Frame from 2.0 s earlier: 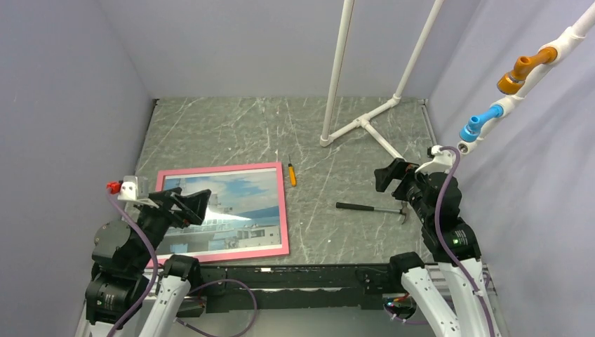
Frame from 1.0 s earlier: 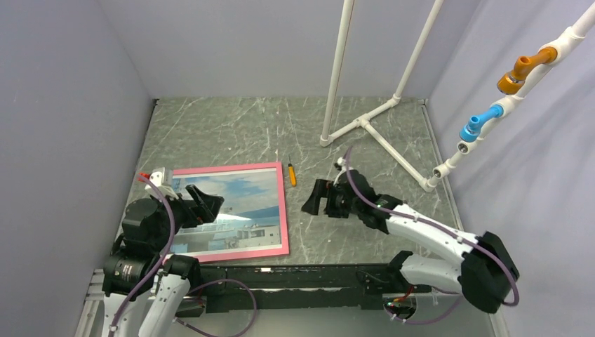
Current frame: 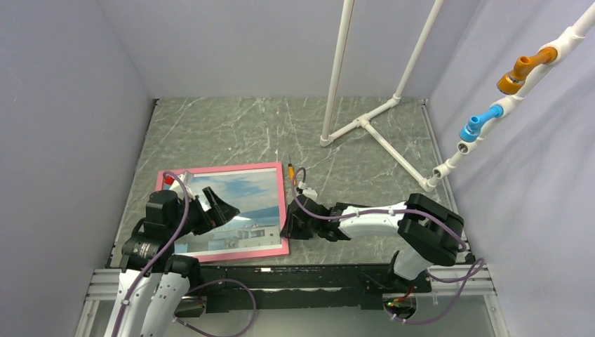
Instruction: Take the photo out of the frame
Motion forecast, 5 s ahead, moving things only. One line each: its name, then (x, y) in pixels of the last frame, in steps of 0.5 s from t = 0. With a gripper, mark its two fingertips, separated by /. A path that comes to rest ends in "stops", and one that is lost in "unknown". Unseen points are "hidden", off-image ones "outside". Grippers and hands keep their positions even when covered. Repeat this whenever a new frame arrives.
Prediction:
pink picture frame: (218, 211) (217, 211) (215, 210) (214, 210) (214, 209) (215, 207) (215, 206) (215, 206) (215, 206) (214, 205) (211, 198)
robot's left gripper: (219, 219)/(238, 210) (221, 222)/(238, 210) (221, 222)/(238, 209) (221, 224)/(238, 211) (220, 225)/(237, 212) (221, 235)/(237, 216) (227, 244)/(241, 225) (227, 235)/(242, 217) (225, 236)/(241, 218) (225, 242)/(239, 222) (227, 248)/(238, 225)
robot's right gripper: (281, 234)/(288, 234) (276, 225)/(277, 225) (273, 225)/(289, 226) (277, 228)/(282, 228) (276, 226)/(282, 226) (280, 214)/(284, 215) (273, 205)/(286, 207) (275, 230)/(288, 228) (278, 235)/(285, 234) (278, 232)/(284, 233) (270, 220)/(276, 222)

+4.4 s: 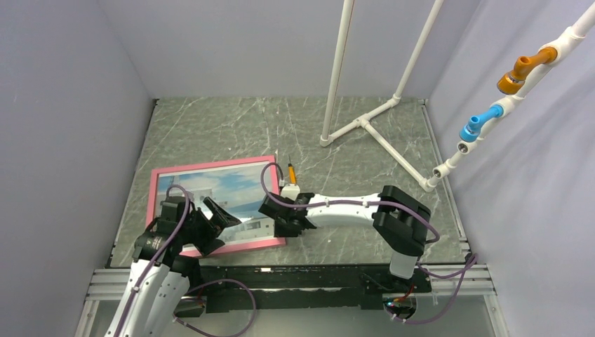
pink picture frame: (215, 206) (211, 199) (208, 193) (205, 180) (206, 176) (203, 184) (199, 192) (196, 191) (197, 183) (205, 168) (225, 165)
robot's left gripper: (224, 242)/(239, 221) (227, 247)/(238, 223) (229, 241)/(238, 219) (222, 224)/(225, 212) (218, 211)/(218, 208) (209, 219)/(210, 214) (201, 227)/(202, 222) (197, 225)/(198, 220) (188, 228)/(194, 208) (149, 231)/(156, 215) (150, 231)/(159, 215)
robot's right gripper: (279, 233)/(284, 233) (271, 220)/(277, 222) (267, 221)/(273, 223) (260, 215)/(264, 217) (259, 215)/(278, 219) (272, 233)/(288, 208) (254, 235)/(262, 208) (233, 239)/(236, 226) (232, 230)/(236, 219) (237, 199)/(244, 190) (266, 189)/(272, 188)

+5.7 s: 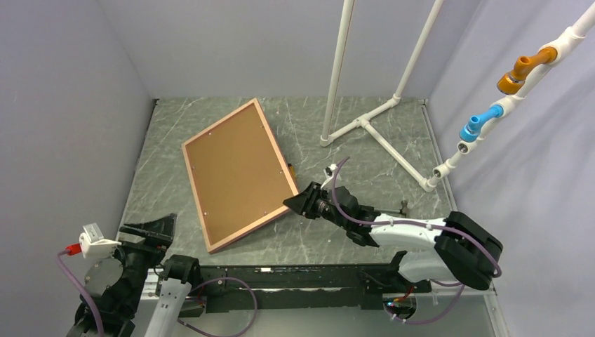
pink picture frame: (236, 173) (232, 179) (230, 185) (228, 193) stops
orange-handled screwdriver: (292, 173) (292, 173) (292, 173) (292, 173) (292, 173) hidden hidden (295, 209) (287, 224) (282, 227) (279, 228)
robot's left gripper: (163, 229)/(173, 213) (168, 229)/(178, 212) (171, 229)/(181, 212) (171, 228)/(182, 212) (189, 221)/(204, 209) (204, 220)/(221, 212) (217, 223)/(232, 217) (241, 226)/(250, 219) (247, 225)/(254, 219) (259, 240)/(263, 238) (259, 244)/(264, 243)
robot's right gripper: (285, 202)/(289, 203) (281, 210)/(284, 211) (277, 218)/(281, 220) (278, 232)/(291, 229) (293, 203)/(308, 201) (288, 177)/(299, 176) (295, 177)/(296, 177) (298, 206)/(299, 206) (290, 229)/(292, 229) (281, 232)/(282, 232) (282, 232)/(283, 231)

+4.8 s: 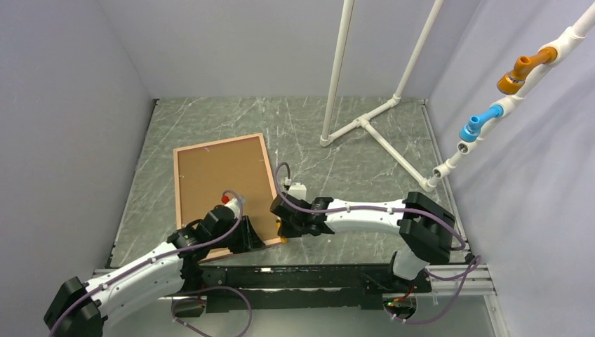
orange-handled screwdriver: (280, 228) (279, 228) (279, 228) (278, 223) (278, 222) (272, 224) (266, 226) (265, 226) (264, 224) (273, 205) (269, 188)
robot's left gripper: (260, 246)/(264, 245) (258, 243)/(263, 242) (256, 242)/(262, 240) (256, 242)/(262, 240) (254, 241)/(265, 238) (255, 225)/(267, 216) (263, 218)/(266, 214) (265, 215)/(266, 215) (264, 215)/(264, 214) (242, 225)/(252, 217) (247, 238)/(252, 235)
robot's right gripper: (282, 232)/(284, 232) (280, 230)/(281, 230) (280, 230)/(281, 230) (280, 226)/(281, 226) (283, 223)/(284, 223) (273, 230)/(274, 230) (268, 230)/(269, 229) (262, 237)/(271, 231) (264, 233)/(266, 232) (276, 213)/(279, 213) (268, 194)/(271, 194)

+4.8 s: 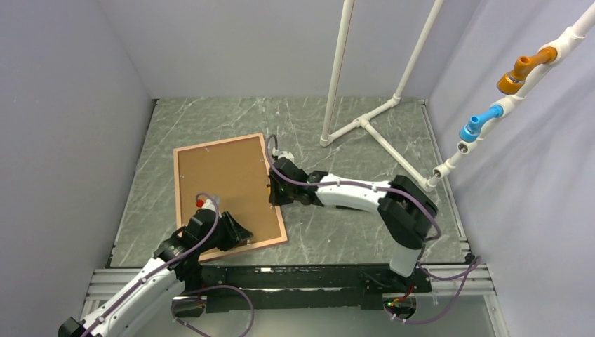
orange-handled screwdriver: (270, 190) (269, 185) (268, 181) (267, 176) (267, 173) (270, 188) (270, 212) (266, 234) (270, 242) (274, 242) (274, 236)
robot's left gripper: (246, 238)/(251, 234) (252, 236)/(254, 235) (256, 237)/(258, 236) (257, 234)/(259, 233) (255, 230)/(259, 229) (246, 224)/(258, 223) (247, 219)/(260, 214) (249, 206)/(263, 213) (272, 232)/(277, 240) (277, 235)/(279, 243) (275, 238)/(277, 243)
robot's right gripper: (272, 200)/(275, 199) (268, 191)/(271, 192) (266, 185)/(269, 185) (264, 181)/(267, 181) (264, 176)/(267, 176) (273, 191)/(275, 190) (272, 224)/(273, 222) (275, 241)/(275, 239) (282, 255)/(282, 253) (283, 251)/(283, 249) (282, 245)/(281, 243)

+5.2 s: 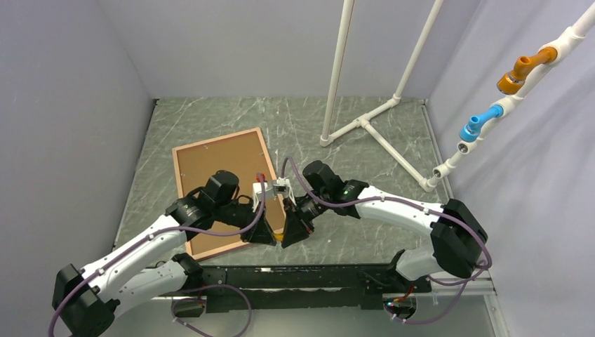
orange-handled screwdriver: (274, 236) (273, 220) (272, 204) (267, 203) (264, 175) hidden hidden hidden hidden hidden (294, 164)
robot's left gripper: (276, 240)/(276, 241) (272, 226)/(273, 228) (272, 211)/(273, 212) (273, 208)/(274, 209) (241, 218)/(254, 215) (245, 236)/(256, 233) (249, 237)/(259, 233) stops
robot's right gripper: (282, 245)/(282, 242) (276, 226)/(280, 215) (270, 206)/(269, 202) (266, 197)/(266, 196) (265, 165)/(267, 164) (259, 146)/(262, 146) (257, 140)/(260, 139) (258, 138)/(261, 137) (257, 139)/(260, 138) (258, 144)/(260, 143) (272, 152)/(275, 150)

